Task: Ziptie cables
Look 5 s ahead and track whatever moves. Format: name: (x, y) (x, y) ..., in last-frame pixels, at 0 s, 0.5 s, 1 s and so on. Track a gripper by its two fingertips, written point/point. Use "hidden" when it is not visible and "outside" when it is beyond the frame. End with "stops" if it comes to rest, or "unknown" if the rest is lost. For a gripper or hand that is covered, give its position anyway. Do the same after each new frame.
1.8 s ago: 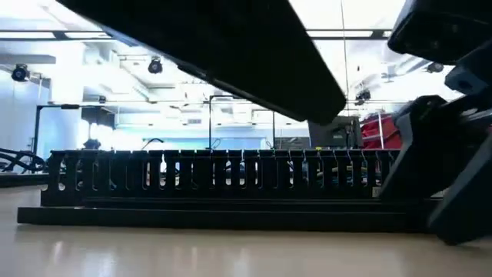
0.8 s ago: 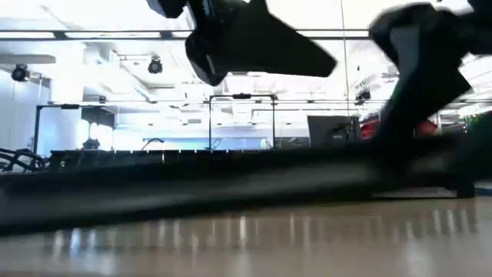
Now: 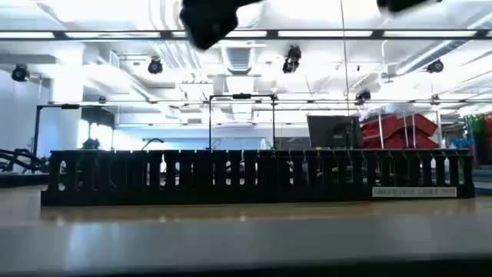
black slotted cable duct: (258, 177) (258, 177) (258, 177) (258, 177) (258, 177) (259, 177) (264, 176) (269, 175) (265, 175) stops
long black duct cover: (246, 245) (246, 246) (246, 246) (246, 248) (249, 248) (264, 241) (290, 226) (315, 212) (310, 215) (331, 216) (353, 196)
left gripper: (265, 0)/(201, 45) (226, 28)/(156, 74) (181, 112)/(104, 114) (128, 215)/(143, 179) (133, 274)/(177, 218) (186, 233)/(187, 190) (180, 143)/(176, 121) (174, 53)/(165, 52) (155, 54)/(146, 54) (143, 55)/(136, 54) (157, 77)/(152, 74)
right gripper: (469, 0)/(391, 8) (490, 81)/(460, 41) (473, 148)/(360, 163) (427, 208)/(326, 193) (397, 225)/(300, 194) (371, 192)/(287, 167) (316, 182)/(277, 164) (260, 172)/(268, 160) (226, 211)/(258, 188) (244, 231)/(259, 197) (272, 211)/(267, 180)

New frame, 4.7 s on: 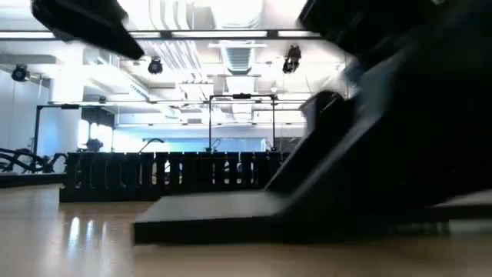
black slotted cable duct: (264, 175) (261, 175) (258, 175) (259, 175) (271, 175) (271, 175) (268, 175) (255, 175) (244, 175) (241, 175) (238, 175)
long black duct cover: (346, 216) (357, 182) (368, 148) (377, 121) (377, 120) (382, 101) (388, 114) (388, 133) (388, 147) (388, 144) (388, 141)
bundle of coloured cables: (263, 174) (262, 174) (260, 174) (261, 174) (268, 174) (268, 174) (267, 174) (258, 175) (250, 176) (248, 176) (245, 176)
left gripper: (141, 55)/(134, 54) (167, 91)/(165, 88) (194, 126)/(196, 122) (214, 157)/(220, 151) (221, 161)/(225, 152) (260, 148)/(261, 141) (263, 181)/(255, 169) (242, 183)/(233, 170) (223, 185)/(215, 171) (214, 187)/(213, 173) (207, 188)/(210, 174)
right gripper: (265, 233)/(262, 196) (276, 195)/(271, 170) (287, 158)/(280, 143) (296, 129)/(287, 124) (300, 129)/(292, 123) (308, 108)/(304, 104) (321, 121)/(315, 115) (323, 139)/(313, 131) (325, 153)/(312, 143) (328, 148)/(315, 141) (330, 145)/(318, 139)

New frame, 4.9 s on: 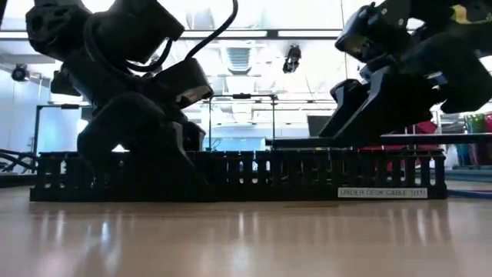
black slotted cable duct: (238, 175) (234, 175) (232, 175) (231, 175) (231, 175) (231, 175) (232, 175) (230, 175) (225, 176) (216, 176) (216, 176)
long black duct cover: (388, 141) (388, 142) (388, 136) (388, 142) (388, 148) (387, 150) (387, 153) (386, 153) (383, 152) (377, 153) (375, 153)
bundle of coloured cables: (246, 176) (243, 176) (241, 176) (241, 176) (241, 176) (241, 176) (241, 176) (240, 176) (237, 177) (231, 177) (231, 177)
right gripper: (330, 145)/(317, 139) (333, 146)/(320, 139) (329, 138)/(317, 132) (330, 145)/(319, 137) (332, 152)/(320, 142) (330, 154)/(317, 145) (330, 154)/(317, 149) (328, 154)/(317, 149) (321, 153)/(311, 148) (312, 154)/(304, 149) (313, 154)/(300, 148)

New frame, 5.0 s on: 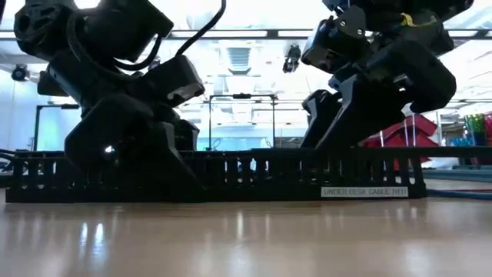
black slotted cable duct: (216, 176) (217, 176) (224, 175) (238, 168) (234, 175) (250, 175) (253, 175) (251, 176) (250, 176) (258, 176) (257, 176)
long black duct cover: (375, 153) (375, 153) (371, 151) (360, 144) (337, 153) (346, 153) (347, 153) (350, 153) (351, 153) (354, 152) (356, 153)
bundle of coloured cables: (231, 177) (231, 177) (235, 176) (244, 170) (242, 176) (253, 176) (255, 176) (254, 176) (253, 176) (258, 176) (258, 176)
left gripper: (204, 191)/(207, 175) (207, 191)/(209, 175) (216, 191)/(216, 175) (228, 192)/(226, 175) (242, 173)/(235, 165) (130, 154)/(145, 153) (102, 187)/(125, 176) (106, 184)/(133, 175) (110, 185)/(135, 175) stops
right gripper: (313, 154)/(300, 148) (312, 154)/(300, 148) (303, 153)/(294, 147) (277, 147)/(275, 142) (237, 154)/(239, 148) (250, 153)/(252, 148) (251, 153)/(253, 148) (251, 153)/(251, 148) (251, 153)/(250, 148) (254, 153)/(256, 147) (257, 153)/(259, 148)

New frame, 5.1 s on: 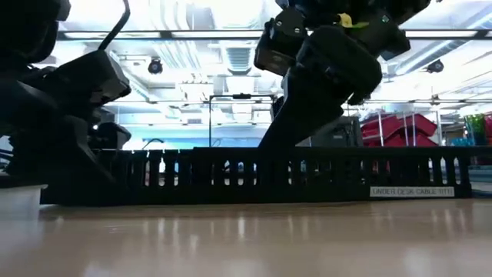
black slotted cable duct: (256, 176) (257, 176) (257, 176) (255, 175) (254, 174) (252, 174) (248, 175) (250, 173) (257, 174) (268, 175) (271, 174)
long black duct cover: (356, 153) (356, 153) (356, 153) (357, 153) (358, 153) (357, 152) (353, 152) (357, 154) (361, 154) (367, 154) (367, 155)
bundle of coloured cables: (258, 176) (258, 176) (258, 176) (256, 175) (255, 174) (254, 174) (251, 175) (253, 173) (258, 174) (266, 175) (268, 174)
left gripper: (114, 183)/(135, 175) (116, 183)/(136, 175) (115, 183)/(136, 175) (124, 183)/(141, 175) (128, 183)/(144, 175) (125, 183)/(142, 175) (120, 183)/(138, 175) (130, 182)/(142, 174) (137, 182)/(148, 175) (145, 183)/(154, 175) (151, 182)/(158, 174)
right gripper: (258, 153)/(259, 148) (258, 153)/(255, 148) (259, 153)/(253, 148) (229, 145)/(227, 140) (215, 148)/(217, 142) (213, 154)/(217, 148) (208, 154)/(213, 148) (213, 155)/(217, 148) (221, 157)/(225, 150) (226, 156)/(229, 149) (226, 156)/(230, 149)

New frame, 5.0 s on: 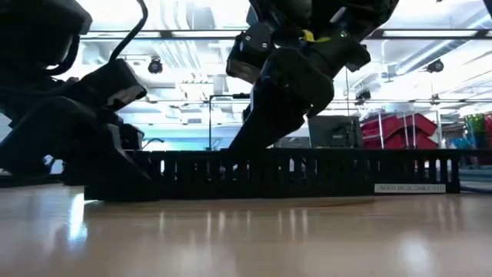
long black duct cover: (367, 155) (370, 155) (366, 154) (361, 154) (357, 155) (357, 155) (354, 152) (360, 153) (367, 153) stops
left gripper: (151, 182)/(158, 174) (151, 182)/(159, 175) (142, 183)/(155, 175) (148, 182)/(157, 175) (151, 182)/(158, 175) (154, 183)/(160, 175) (165, 178)/(168, 170) (164, 178)/(167, 170) (163, 178)/(167, 171) (160, 179)/(165, 172) (156, 182)/(163, 174)
right gripper: (226, 156)/(230, 149) (233, 155)/(236, 149) (227, 155)/(231, 149) (212, 155)/(216, 149) (204, 155)/(208, 149) (204, 155)/(208, 149) (196, 149)/(200, 144) (217, 155)/(218, 147) (237, 162)/(237, 150) (250, 162)/(247, 151) (250, 158)/(245, 150)

